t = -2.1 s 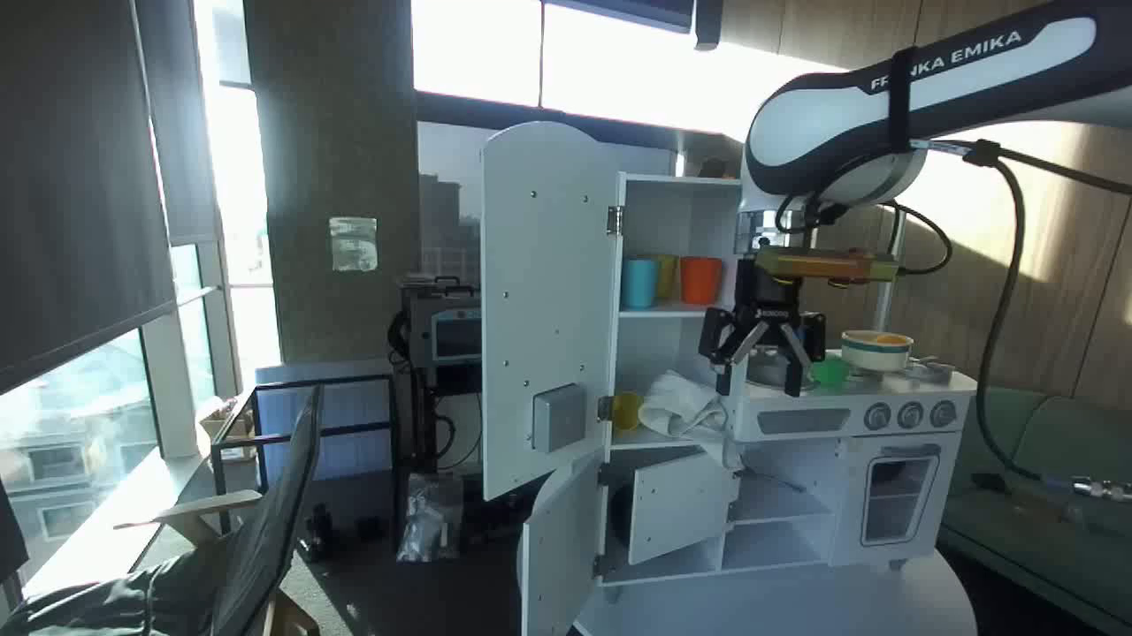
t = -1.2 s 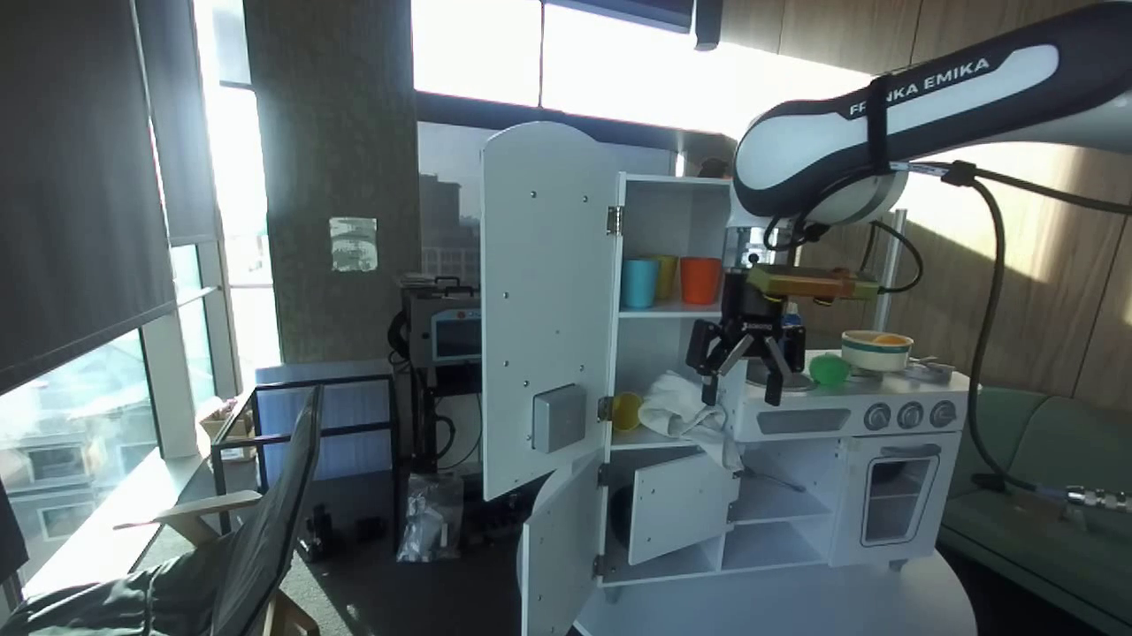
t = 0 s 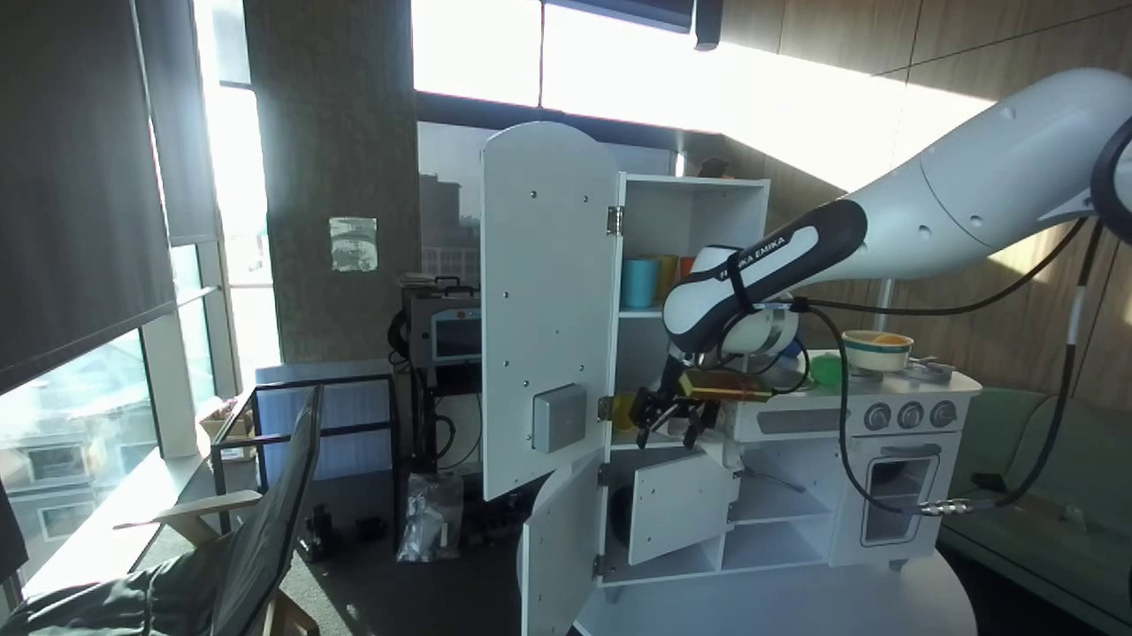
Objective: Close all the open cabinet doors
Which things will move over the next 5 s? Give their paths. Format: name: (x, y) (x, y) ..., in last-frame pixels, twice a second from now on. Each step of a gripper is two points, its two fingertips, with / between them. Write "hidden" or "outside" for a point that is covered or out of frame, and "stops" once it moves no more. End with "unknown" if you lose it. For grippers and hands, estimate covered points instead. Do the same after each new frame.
small white cabinet door: (681, 504) (681, 504) (681, 504) (701, 518) (728, 531) (754, 540) (772, 538) (788, 531) (803, 524) stops
gripper: (687, 446)/(643, 446) (674, 445)/(635, 449) (666, 457)/(627, 459) (682, 491)/(640, 492) (726, 494)/(674, 495) (753, 503)/(697, 503) (775, 516)/(718, 515) (806, 508)/(749, 506) (810, 503)/(753, 499) (811, 506)/(754, 499) (834, 522)/(780, 508)

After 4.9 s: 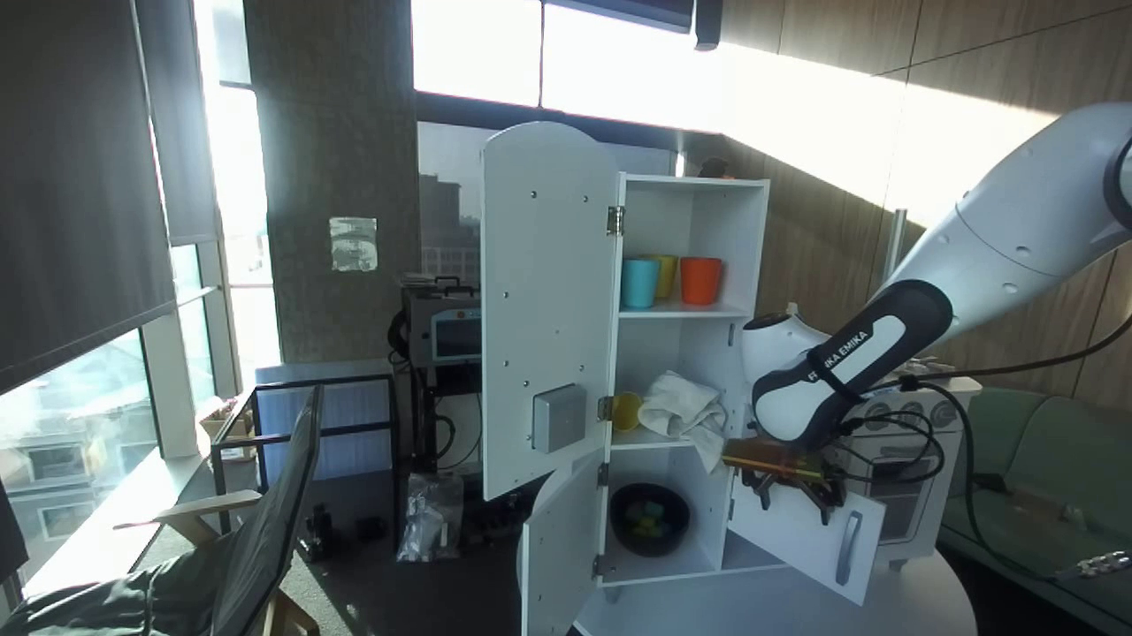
small white cabinet door: (805, 523) (799, 505) (794, 489) stops
gripper: (824, 519)/(768, 506) (856, 520)/(803, 502) (863, 502)/(814, 479) (840, 500)/(796, 472) (854, 541)/(797, 520) (867, 542)/(808, 522) (867, 525)/(822, 498) (848, 530)/(814, 495) (842, 547)/(803, 512) (852, 566)/(793, 541) (817, 562)/(747, 553)

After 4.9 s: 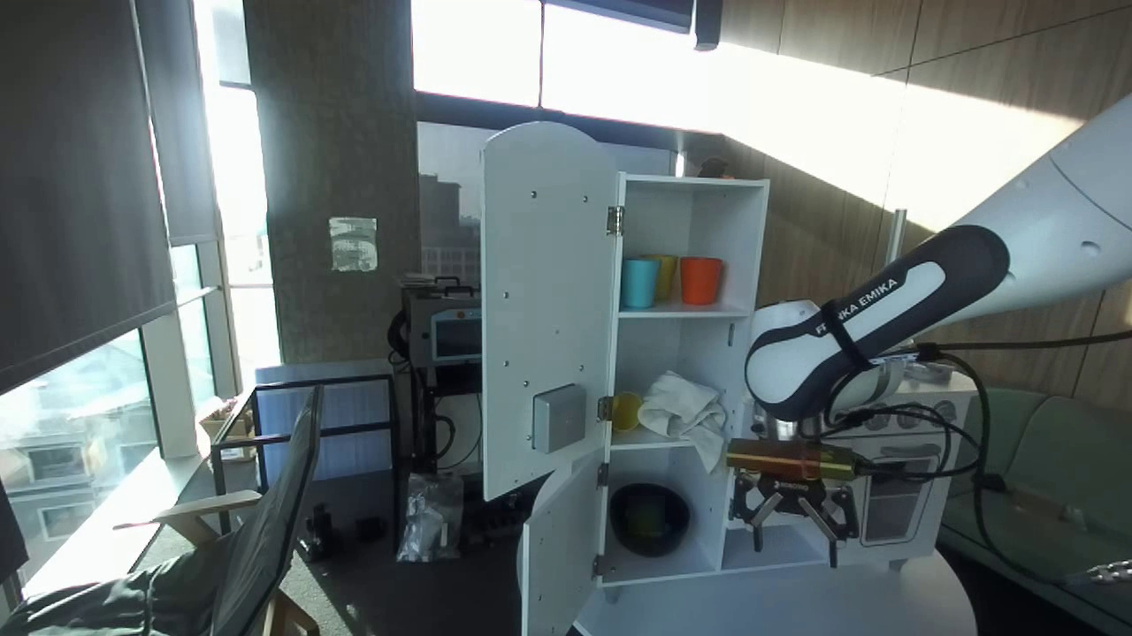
gripper: (832, 562)/(763, 549) (778, 560)/(708, 560) (775, 556)/(707, 560) (738, 513)/(672, 519) (708, 360)/(640, 355) (669, 269)/(599, 253) (600, 296)/(525, 293) (557, 309)/(482, 314) (512, 323)/(437, 332) (492, 322)/(419, 335) (510, 289)/(440, 300)

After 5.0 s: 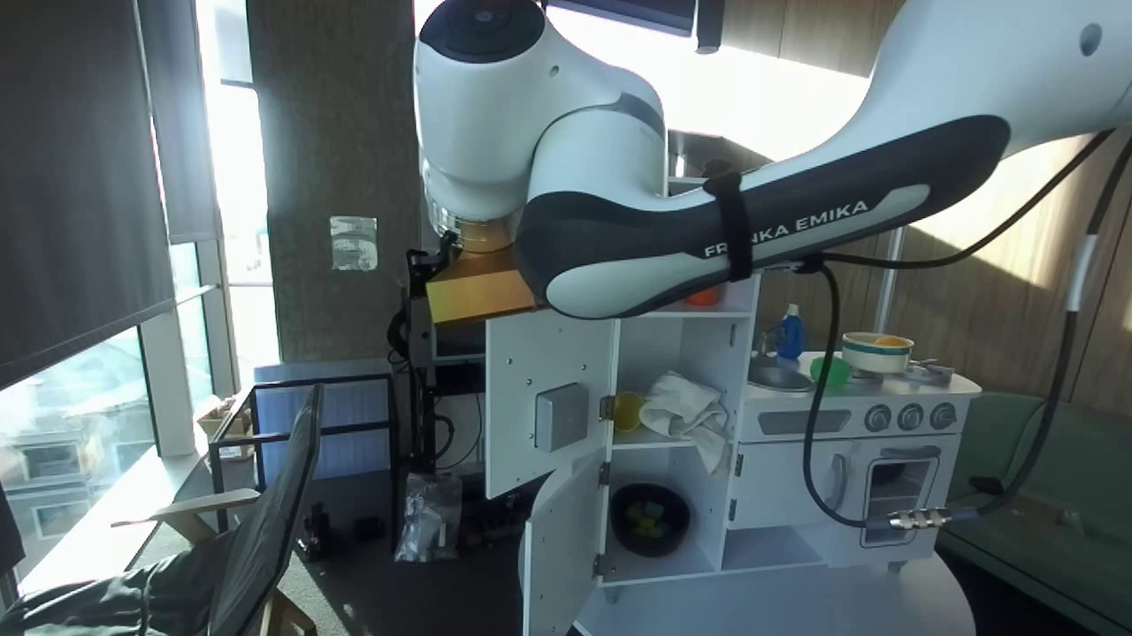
tall arched white fridge door: (548, 307) (548, 307) (551, 309) (555, 310) (566, 314) (582, 320) (652, 322) (688, 307) (690, 297) stops
square white freezer door: (562, 553) (562, 553) (562, 553) (563, 553) (567, 555) (574, 559) (634, 555) (661, 525) (672, 525) (674, 532) (674, 537)
gripper: (510, 289)/(440, 300) (533, 265)/(464, 268) (550, 263)/(483, 261) (557, 265)/(490, 259) (576, 262)/(509, 258) (606, 266)/(540, 262) (722, 239)/(658, 231) (812, 239)/(751, 229) (807, 267)/(753, 250) (772, 308)/(724, 286) (762, 331)/(716, 307)

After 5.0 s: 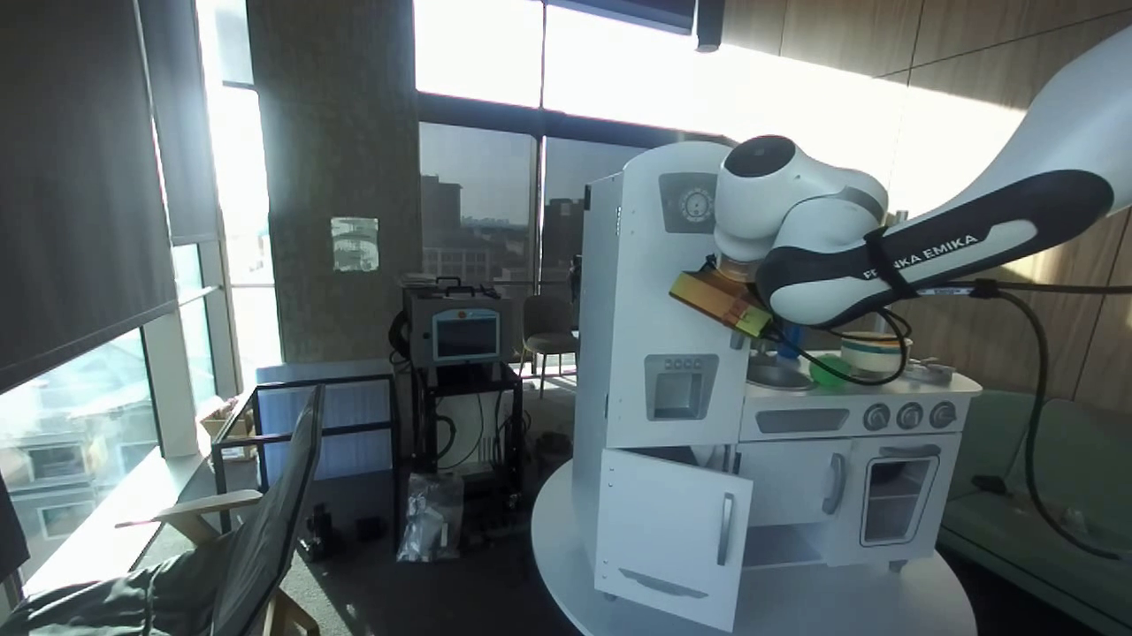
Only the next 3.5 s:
gripper: (762, 331)/(716, 307) (746, 373)/(695, 354) (738, 434)/(681, 421) (740, 488)/(682, 480) (750, 510)/(694, 506) (760, 486)/(706, 480) (751, 475)/(701, 466) (752, 479)/(702, 472)

